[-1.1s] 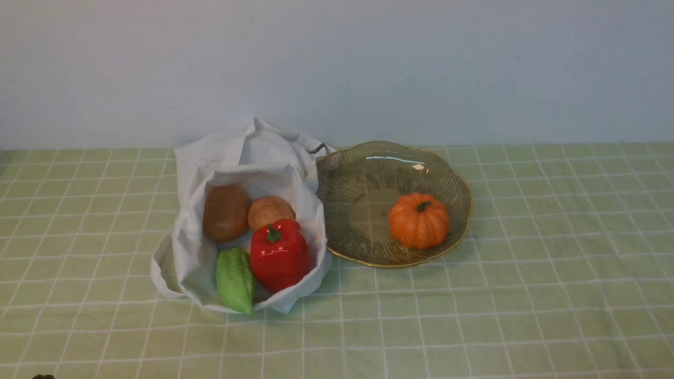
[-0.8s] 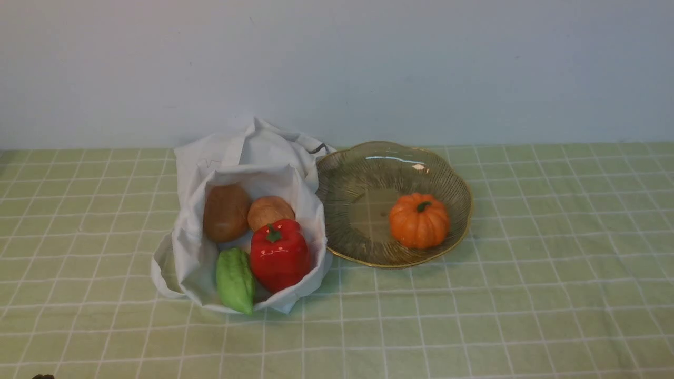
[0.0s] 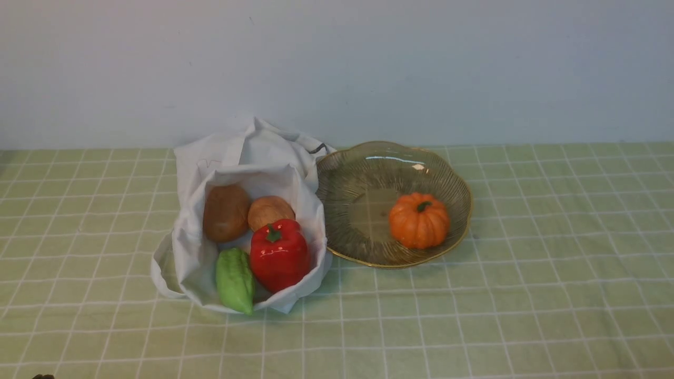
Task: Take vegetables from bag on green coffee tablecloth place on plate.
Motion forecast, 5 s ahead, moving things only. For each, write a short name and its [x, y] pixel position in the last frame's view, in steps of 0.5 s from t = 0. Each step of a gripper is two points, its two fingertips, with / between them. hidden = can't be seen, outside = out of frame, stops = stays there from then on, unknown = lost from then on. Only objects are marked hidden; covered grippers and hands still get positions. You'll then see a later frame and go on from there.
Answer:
red bell pepper: [279, 255] [279, 255] [279, 255] [279, 255] [279, 255] [279, 255] [278, 257] [275, 263] [285, 205] [371, 162] [389, 179]
green chayote: [234, 280] [234, 280] [234, 280] [234, 280] [234, 280] [234, 280] [230, 279] [219, 275] [227, 273] stops
robot's left gripper: outside outside [105, 366]/[105, 366] [136, 352]/[136, 352] [221, 302]/[222, 302] [272, 225]/[293, 230] [249, 231]/[306, 243] [269, 241]/[315, 251] [270, 172]/[324, 178] [360, 140]/[409, 138] [383, 155]/[434, 154]

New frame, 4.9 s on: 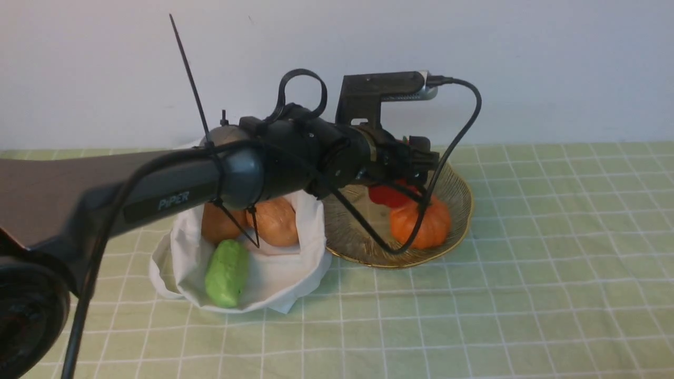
red bell pepper: [395, 180] [359, 175] [361, 179] stops
robot's left gripper: [383, 157]/[432, 157] [374, 118]/[422, 118] [224, 115]/[224, 115] [135, 276]/[135, 276] [142, 270]/[142, 270] [142, 270]/[142, 270] [84, 309]/[84, 309] [54, 375]/[54, 375] outside stops

